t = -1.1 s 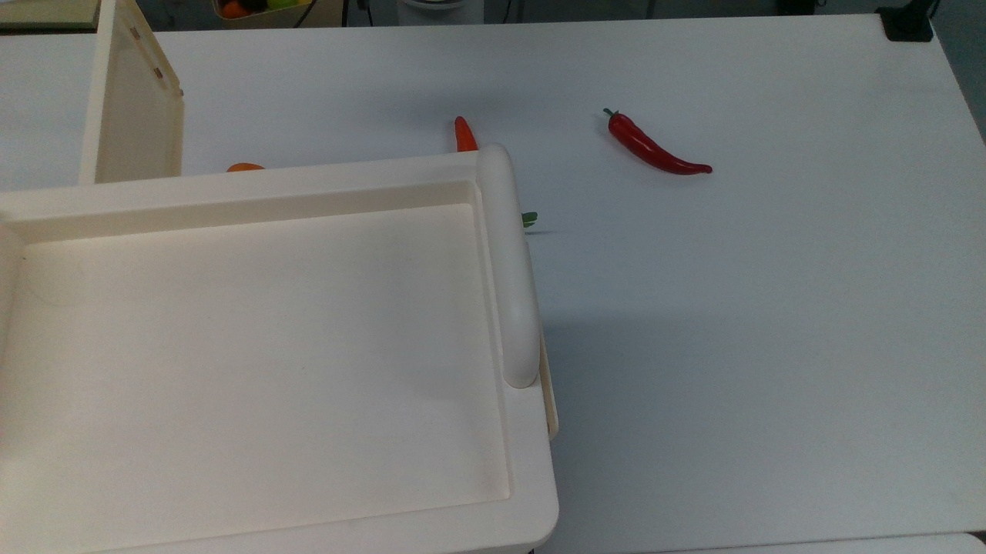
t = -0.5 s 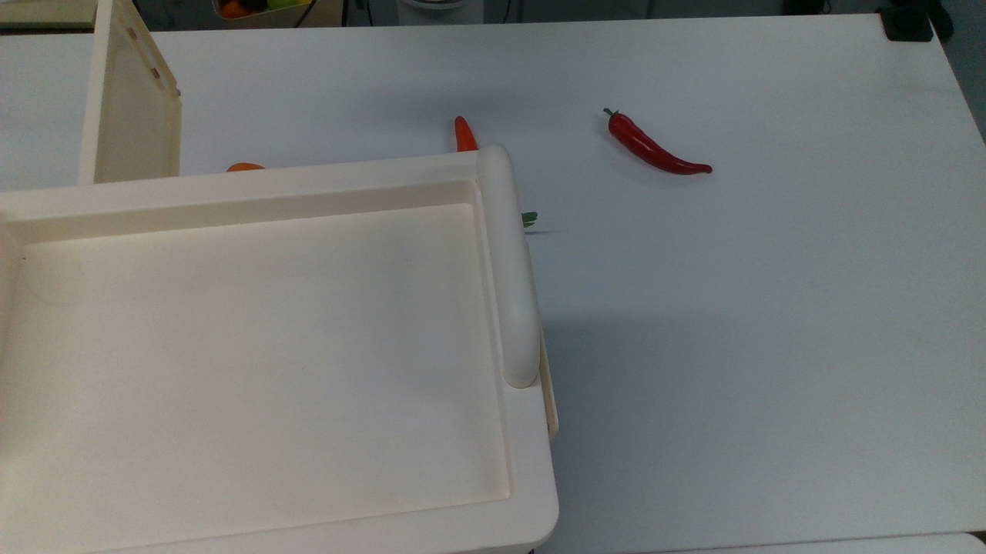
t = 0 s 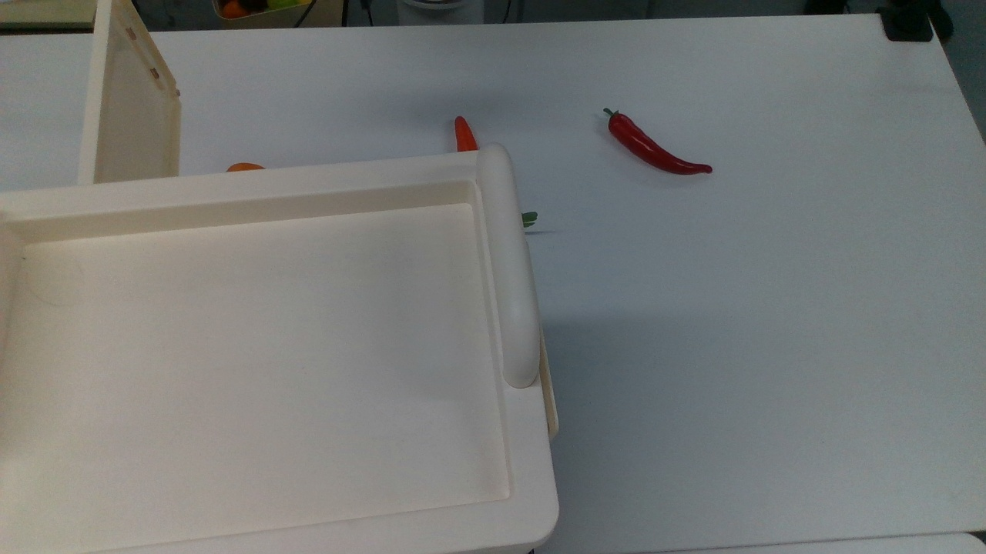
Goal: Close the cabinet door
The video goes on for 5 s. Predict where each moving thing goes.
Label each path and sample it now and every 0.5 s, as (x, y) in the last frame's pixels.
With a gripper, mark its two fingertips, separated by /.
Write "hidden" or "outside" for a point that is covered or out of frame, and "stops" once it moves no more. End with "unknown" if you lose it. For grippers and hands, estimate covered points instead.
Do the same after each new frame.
cream cabinet door: (136, 117) (136, 117) (136, 117) (136, 117) (136, 117) (136, 117) (158, 119) (218, 136) (262, 169) (282, 188) hidden
gripper: outside/(365, 7) (318, 9)/(336, 9) outside outside outside (51, 94)/(51, 94) (118, 129)/(119, 129) (225, 140)/(226, 140) (311, 154)/(311, 154) (362, 196)/(363, 196) (387, 254)/(388, 253)

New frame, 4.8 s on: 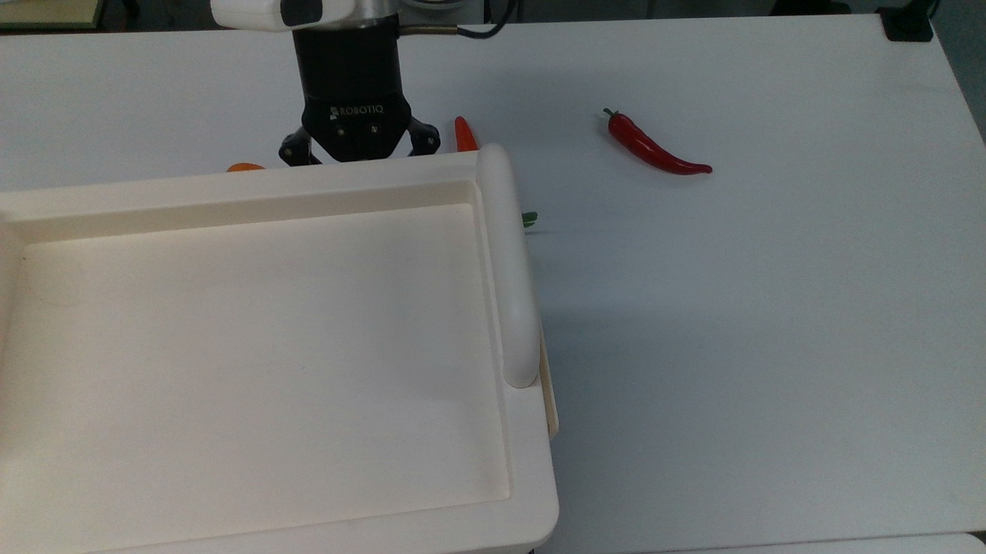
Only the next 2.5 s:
gripper: (376, 234)/(377, 234) (391, 260)/(392, 259) (401, 222)/(402, 221) (401, 103)/(407, 103) (342, 56)/(408, 67) (325, 44)/(404, 58)

